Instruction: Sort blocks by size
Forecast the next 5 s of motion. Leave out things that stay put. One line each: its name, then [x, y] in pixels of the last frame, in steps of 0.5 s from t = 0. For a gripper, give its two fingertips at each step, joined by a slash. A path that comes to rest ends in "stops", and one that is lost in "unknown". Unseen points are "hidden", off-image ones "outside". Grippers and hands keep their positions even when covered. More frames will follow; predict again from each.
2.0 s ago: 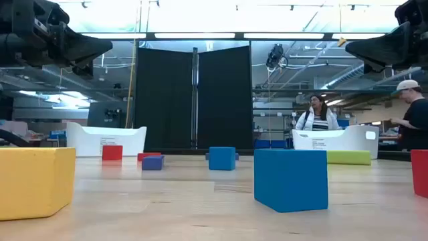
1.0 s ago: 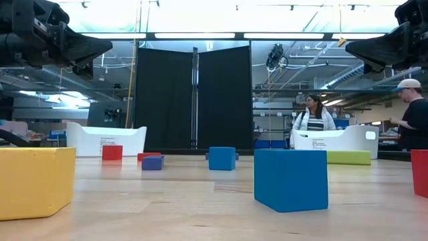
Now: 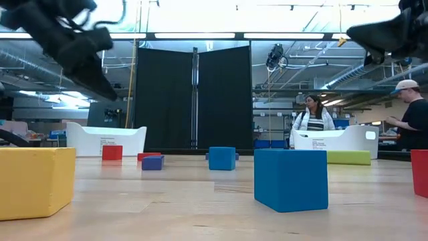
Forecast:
small red block: [112, 153] [112, 153] [112, 153] [117, 150] [127, 143] [232, 105] [292, 107] [305, 116] [299, 116] [305, 125] hidden
robot's left gripper: [114, 102]/[115, 101] [116, 136]/[106, 143] [113, 145]/[103, 151] [113, 156]/[108, 161] [136, 144]/[135, 145] [244, 101]/[249, 98] [304, 106]/[311, 103] [303, 115]/[310, 112] [300, 116]/[307, 112] [304, 116]/[314, 109] [303, 77]/[311, 69]
robot's right gripper: [348, 30]/[347, 32] [351, 15]/[349, 17] [353, 13]/[351, 16] [353, 13]/[351, 15] [355, 6]/[352, 9] outside/[354, 1] outside outside outside outside [349, 15]/[347, 17]

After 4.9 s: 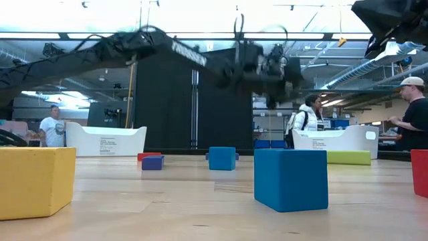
long lime green block: [348, 157] [348, 157] [348, 157] [348, 157] [348, 157] [348, 157] [316, 137] [236, 103] [159, 96] [136, 103] [138, 109]
robot's left gripper: [306, 89]/[315, 79] [291, 45]/[292, 44] [225, 25]/[226, 25] [169, 23]/[169, 23] [154, 25]/[154, 25] [153, 28]/[153, 27] [153, 24]/[153, 23] [141, 1]/[141, 0] outside stops
robot's right gripper: [353, 6]/[351, 9] [326, 53]/[325, 54] [307, 88]/[308, 89] [346, 131]/[343, 130] [365, 158]/[362, 152] [360, 167]/[360, 162] [340, 157]/[341, 157] [238, 104]/[240, 105] [149, 96]/[152, 98] [125, 106]/[128, 107] [137, 112]/[141, 113]

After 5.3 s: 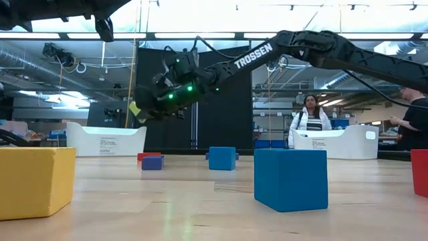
long lime green block: [138, 112] [130, 130] hidden hidden hidden hidden hidden hidden hidden hidden hidden
robot's left gripper: outside outside outside outside [139, 12]/[139, 11] [151, 33]/[151, 32] [162, 49]/[162, 48] [163, 70]/[163, 70] [167, 63]/[167, 62] [165, 53]/[165, 53] [160, 37]/[160, 36]
robot's right gripper: [136, 114]/[139, 115] [131, 119]/[136, 121] [123, 91]/[126, 93] [119, 91]/[119, 91] [199, 79]/[199, 79] [278, 61]/[278, 62] [285, 51]/[285, 51] [263, 57]/[263, 57] [259, 65]/[260, 65] [264, 47]/[264, 47] [285, 19]/[285, 19]

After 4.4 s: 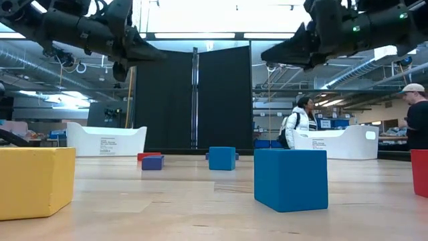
robot's left gripper: [166, 57]/[166, 57] [160, 35]/[160, 34] [159, 42]/[159, 42] [161, 44]/[161, 43] [165, 85]/[167, 84] [171, 61]/[173, 57] [161, 40]/[161, 40] [154, 42]/[154, 41] [156, 47]/[156, 47] [156, 47]/[158, 40] [156, 46]/[158, 39]
robot's right gripper: [262, 56]/[262, 56] [282, 17]/[282, 17] [306, 19]/[306, 20] [306, 27]/[306, 28] [303, 32]/[303, 32] [303, 25]/[303, 26] [304, 29]/[304, 30] [305, 42]/[305, 42] [304, 42]/[304, 43] [304, 36]/[303, 39] [304, 37]/[303, 38]

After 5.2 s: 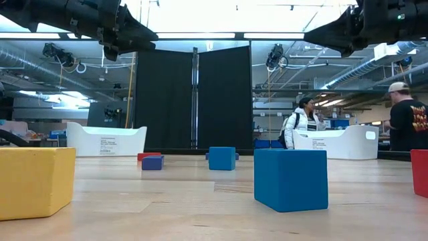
robot's left gripper: [156, 47]/[158, 39] [156, 47]/[158, 38] [156, 45]/[159, 37] [156, 43]/[159, 35] [146, 10]/[147, 3] [137, 2]/[143, 0] [137, 15]/[145, 17] [141, 22]/[149, 23] [141, 22]/[149, 23] [145, 28]/[153, 30] [145, 34]/[152, 34]
robot's right gripper: [303, 38]/[303, 39] [301, 38]/[302, 39] [299, 42]/[301, 44] [299, 43]/[300, 45] [298, 30]/[300, 32] [305, 6]/[308, 8] [297, 23]/[301, 23] [295, 27]/[298, 27] stops

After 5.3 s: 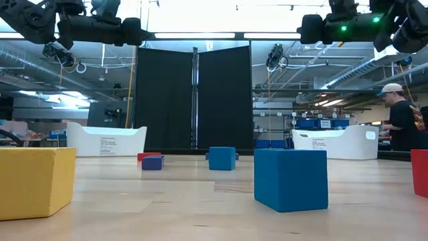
robot's left gripper: [145, 35]/[152, 35] [145, 37]/[152, 37] [144, 40]/[151, 41] [154, 62]/[161, 64] [162, 69]/[169, 72] [162, 72]/[169, 75] [163, 81]/[170, 79] [176, 95]/[182, 93] [177, 101]/[182, 99] [191, 79]/[196, 76] [190, 81]/[196, 78]
robot's right gripper: [296, 30]/[299, 29] [296, 30]/[300, 30] [296, 31]/[300, 31] [297, 31]/[300, 32] [297, 40]/[300, 40] [291, 49]/[294, 49] [288, 42]/[291, 42] [271, 57]/[274, 57] [268, 59]/[271, 61] [244, 75]/[250, 78] [228, 78]/[233, 81]

